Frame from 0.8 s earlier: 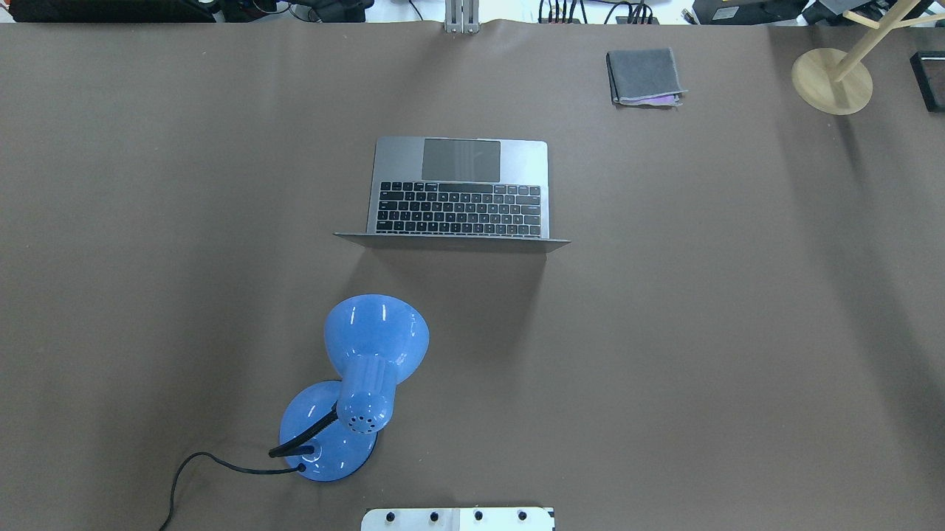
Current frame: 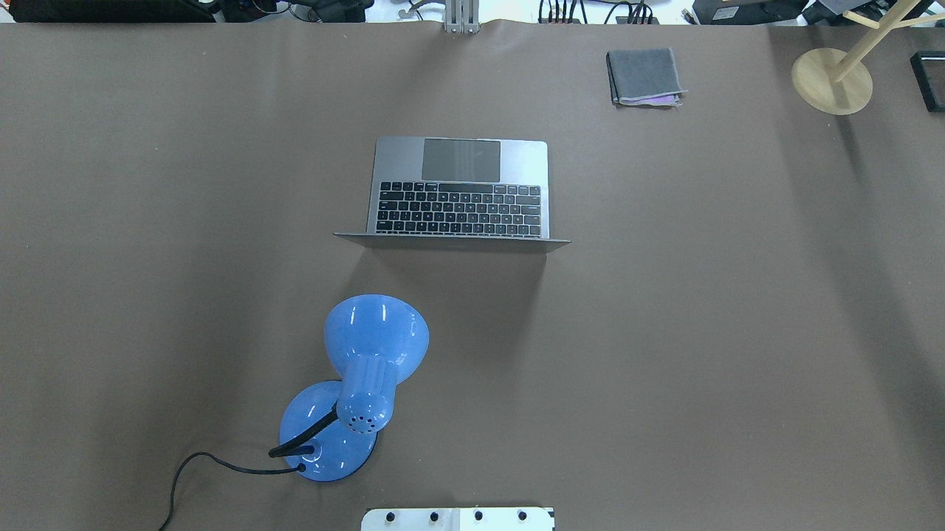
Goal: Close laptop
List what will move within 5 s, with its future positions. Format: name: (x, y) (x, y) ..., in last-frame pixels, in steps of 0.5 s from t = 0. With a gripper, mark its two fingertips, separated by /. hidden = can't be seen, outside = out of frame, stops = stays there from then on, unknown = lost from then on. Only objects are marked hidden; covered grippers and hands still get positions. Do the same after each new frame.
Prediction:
robot's left gripper: outside outside outside outside (71, 258)/(133, 248) (225, 289)/(230, 288) (324, 290)/(324, 290) (355, 277)/(355, 277) (370, 260)/(370, 260) (366, 206)/(366, 206) (372, 165)/(372, 165)
robot's right gripper: outside outside outside (901, 231)/outside (782, 264)/(796, 263) (637, 308)/(637, 308) (574, 310)/(574, 310) (545, 280)/(545, 280) (538, 248)/(538, 248) (527, 206)/(527, 206) (520, 162)/(520, 162)

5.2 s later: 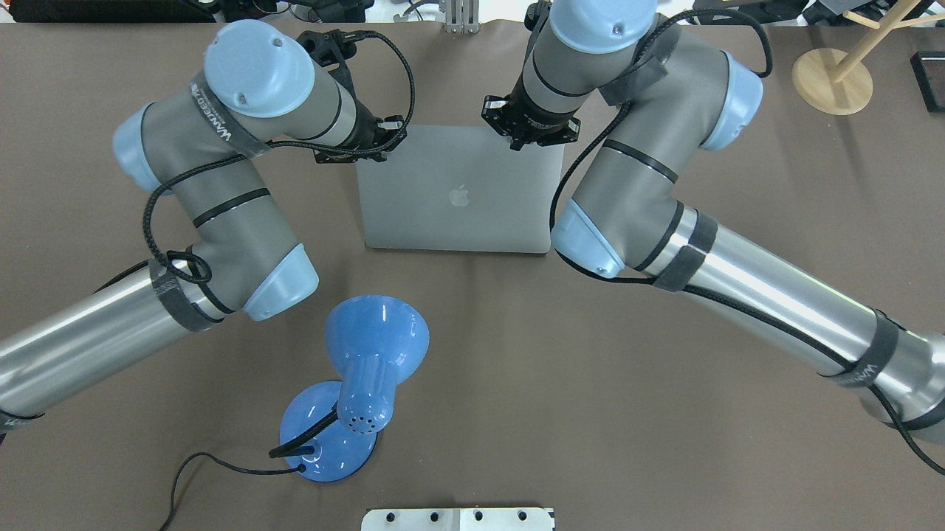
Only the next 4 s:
robot's left gripper: (381, 155)/(381, 155) (393, 147)/(393, 147) (394, 148)/(394, 148) (362, 135)/(362, 135) (142, 139)/(142, 139) outside outside outside outside
robot's right gripper: (514, 143)/(514, 143) (508, 125)/(508, 125) (509, 133)/(509, 133) (563, 84)/(563, 84) (805, 82)/(805, 82) outside outside outside outside

